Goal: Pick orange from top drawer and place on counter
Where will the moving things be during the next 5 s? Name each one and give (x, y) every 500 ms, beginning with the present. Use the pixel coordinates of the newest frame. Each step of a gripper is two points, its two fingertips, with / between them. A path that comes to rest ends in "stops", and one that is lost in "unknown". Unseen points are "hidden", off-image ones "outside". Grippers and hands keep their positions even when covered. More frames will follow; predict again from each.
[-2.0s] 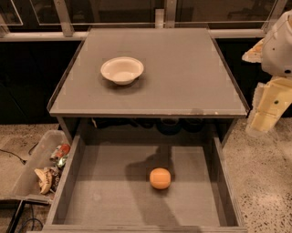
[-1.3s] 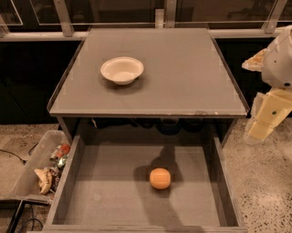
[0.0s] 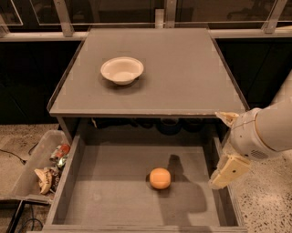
robot gripper: (216, 114)/(212, 186) (208, 119)/(201, 188) (193, 133)/(181, 196) (183, 144)/(168, 203) (180, 147)/(165, 204) (177, 153)/(160, 207) (172, 155)/(154, 207) (169, 154)/(149, 203) (165, 159)/(150, 196) (160, 164)/(150, 187) (160, 163)/(151, 186)

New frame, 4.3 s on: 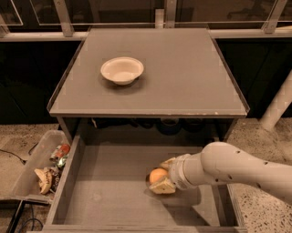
orange: (160, 178) (160, 177) (160, 176) (161, 170) (164, 153) (178, 122) (182, 111) (183, 95) (183, 71) (181, 66) (180, 61)
robot gripper: (161, 165)/(150, 188) (160, 164)/(150, 186) (160, 163)/(151, 185) (160, 157)/(152, 178) (163, 138)/(155, 162) (178, 106)/(168, 132) (183, 95)/(172, 122) (184, 79)/(172, 105) (185, 56)/(172, 81) (185, 53)/(171, 73) (184, 49)/(170, 66)

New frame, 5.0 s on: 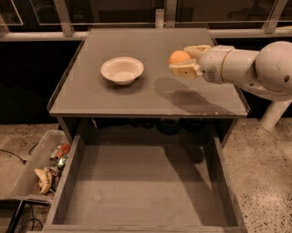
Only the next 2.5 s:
orange: (180, 61) (179, 68) (178, 74) (177, 79) stops
robot gripper: (184, 49)/(170, 66) (183, 56)/(169, 72) (182, 63)/(168, 78) (181, 68)/(167, 82) stops

